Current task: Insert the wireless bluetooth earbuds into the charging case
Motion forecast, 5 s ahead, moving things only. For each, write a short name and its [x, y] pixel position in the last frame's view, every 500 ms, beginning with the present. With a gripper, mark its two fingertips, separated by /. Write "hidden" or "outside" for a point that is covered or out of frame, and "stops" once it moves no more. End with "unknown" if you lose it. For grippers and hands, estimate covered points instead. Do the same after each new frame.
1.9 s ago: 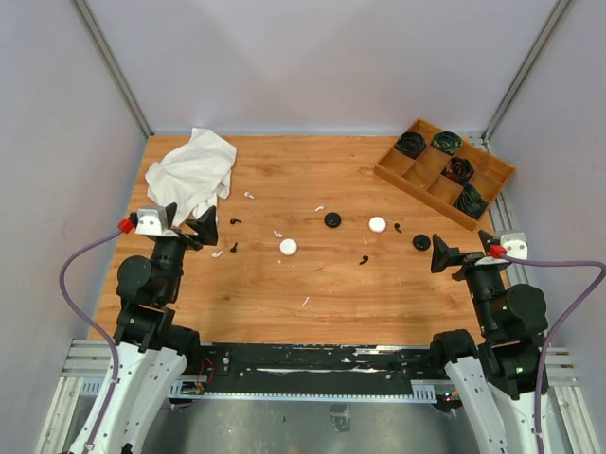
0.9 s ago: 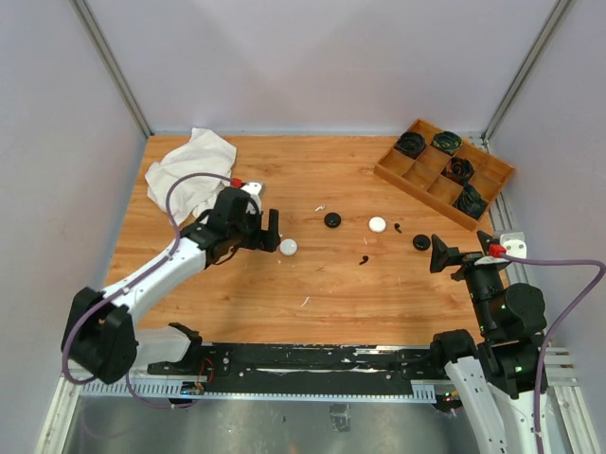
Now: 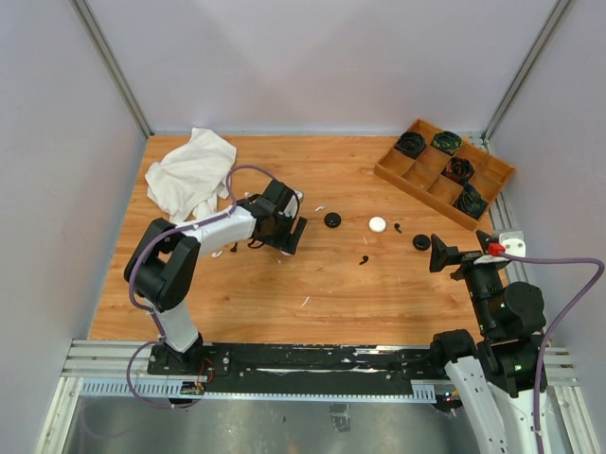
white charging case: [288, 247] [288, 247] [289, 250] [303, 242] [316, 236] [315, 228] [321, 226] [323, 227] stops
robot's left gripper: [273, 243]/[295, 251] [278, 244]/[296, 251] [284, 247]/[299, 252] [295, 236]/[311, 236] [310, 235]/[323, 232] [310, 228]/[322, 224] [316, 229]/[327, 223] [317, 229]/[329, 224] [318, 229]/[330, 224] [312, 226]/[329, 224] [307, 224]/[315, 234]
robot's right gripper: [434, 233]/[476, 229] [433, 233]/[476, 229] [428, 232]/[470, 227] [406, 235]/[441, 230] [364, 246]/[390, 234] [338, 245]/[361, 228] [322, 242]/[342, 227] [321, 236]/[336, 226] [325, 232]/[329, 229] [327, 229]/[331, 226] [334, 229]/[337, 225]

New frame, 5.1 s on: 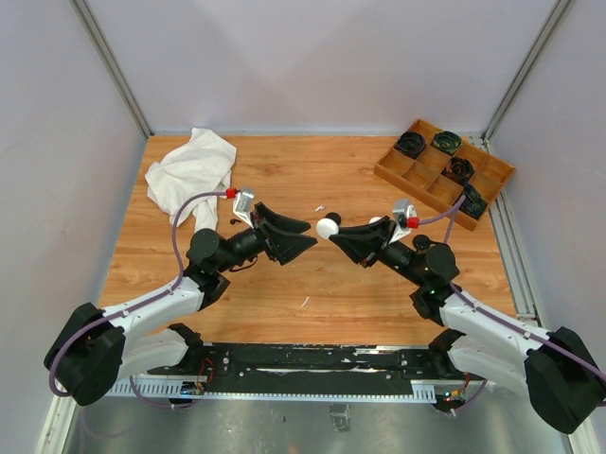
white charging case: [327, 228] [322, 233] [319, 235] [319, 238] [324, 246] [323, 249] [323, 251] [323, 250] stops
robot's left gripper: [309, 225]/[316, 237] [311, 227]/[314, 239] [314, 229]/[315, 235] [318, 231]/[320, 238] [320, 240]/[322, 247] [319, 242]/[321, 250] [315, 229]/[322, 250] [315, 229]/[323, 252] [312, 225]/[321, 247] [308, 218]/[320, 239] [301, 216]/[318, 234]
robot's right gripper: [331, 234]/[334, 229] [323, 240]/[324, 235] [323, 242]/[323, 237] [321, 252]/[322, 239] [320, 258]/[320, 248] stops

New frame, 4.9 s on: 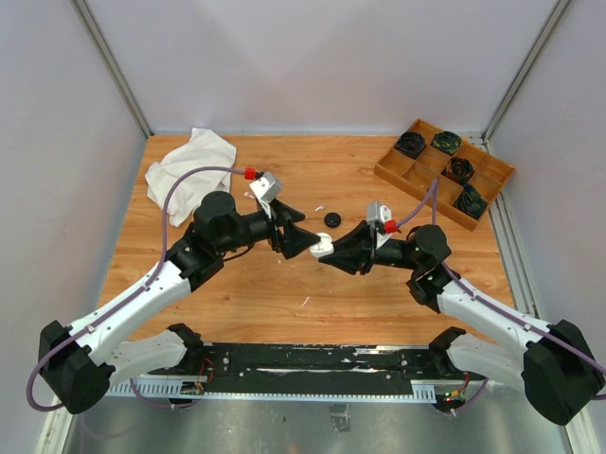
white earbud: [249, 195] hidden [249, 195] [249, 195] hidden hidden [249, 195] [251, 205] [255, 221] [266, 249] [274, 264]
robot's left gripper: [303, 216]/[319, 235] [252, 225]/[281, 221] [220, 238]/[247, 223] [219, 243]/[245, 228] [227, 209]/[251, 195] [236, 203]/[251, 195] [241, 197]/[249, 193] [245, 196]/[250, 194] [252, 212]/[256, 212] [264, 245]/[268, 245] [275, 264]/[279, 264]

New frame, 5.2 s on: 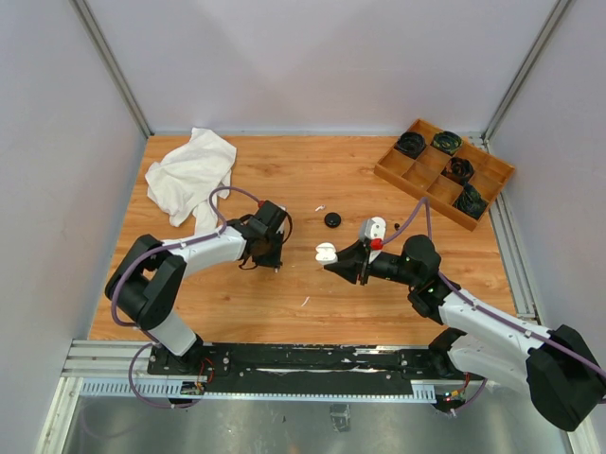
white charging case: [326, 253] [326, 255] [327, 255] [326, 254] [325, 254] [326, 245] [327, 236] [328, 233] stops
white earbud: [276, 269] [275, 272] [275, 272] [274, 270] [272, 265] hidden [300, 220] [317, 224] [329, 230] stops
robot's left gripper: [274, 265]/[278, 266] [270, 268]/[279, 269] [271, 267]/[280, 268] [272, 267]/[277, 267] [270, 254]/[275, 255] [280, 231]/[286, 231] [298, 219]/[303, 222] [318, 222]/[323, 225] [329, 229]/[333, 233] stops
robot's right gripper: [325, 265]/[327, 258] [325, 267]/[327, 260] [325, 266]/[327, 259] [326, 265]/[328, 258] [324, 267]/[326, 260] [325, 254]/[328, 247] [323, 246]/[327, 239] stops

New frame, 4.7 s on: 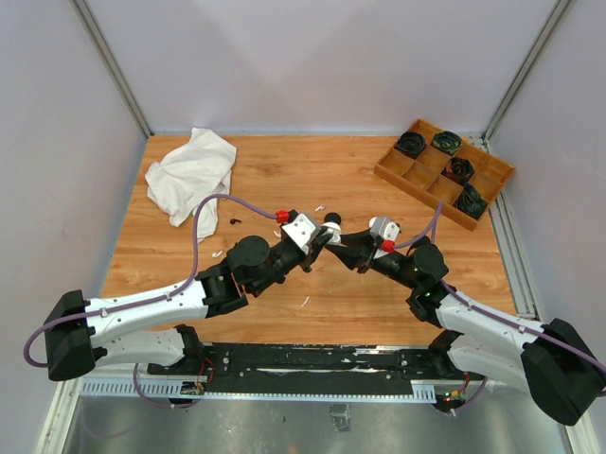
robot's left gripper: [328, 229]/[332, 233] [330, 232]/[335, 237] [325, 228]/[337, 243] [296, 226]/[320, 239] [263, 232]/[289, 234] [228, 243]/[251, 235] [220, 248]/[241, 239] [220, 251]/[241, 242] [215, 243]/[236, 234] [218, 249]/[240, 240] [221, 259]/[243, 250]

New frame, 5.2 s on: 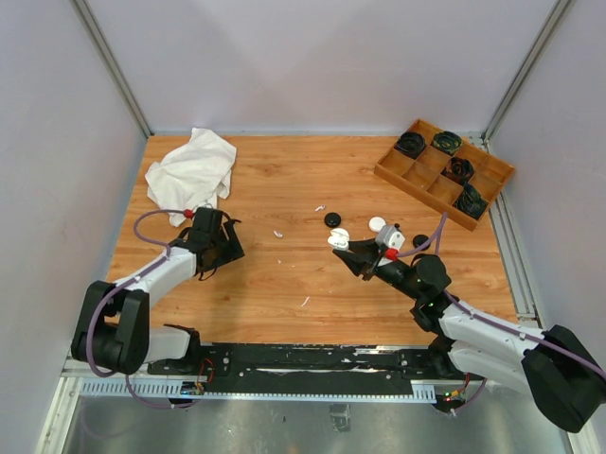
white earbud: hidden [216, 258] [217, 259] hidden hidden hidden hidden [303, 219] [318, 221] [327, 225] [328, 226]
robot's left gripper: [219, 262]/[240, 252] [206, 258]/[222, 250] [209, 256]/[218, 252] [214, 253]/[218, 251] [223, 246]/[228, 244] [244, 232]/[249, 231] [273, 216]/[278, 216] [301, 217]/[307, 218] [315, 219]/[321, 220] [323, 223]/[329, 224] [325, 224]/[331, 225]
robot's right gripper: [334, 249]/[338, 242] [335, 248]/[339, 242] [335, 248]/[339, 242] [334, 249]/[338, 242] [332, 250]/[336, 244] [327, 251]/[330, 244] [323, 249]/[326, 242] [324, 243]/[328, 236] stops

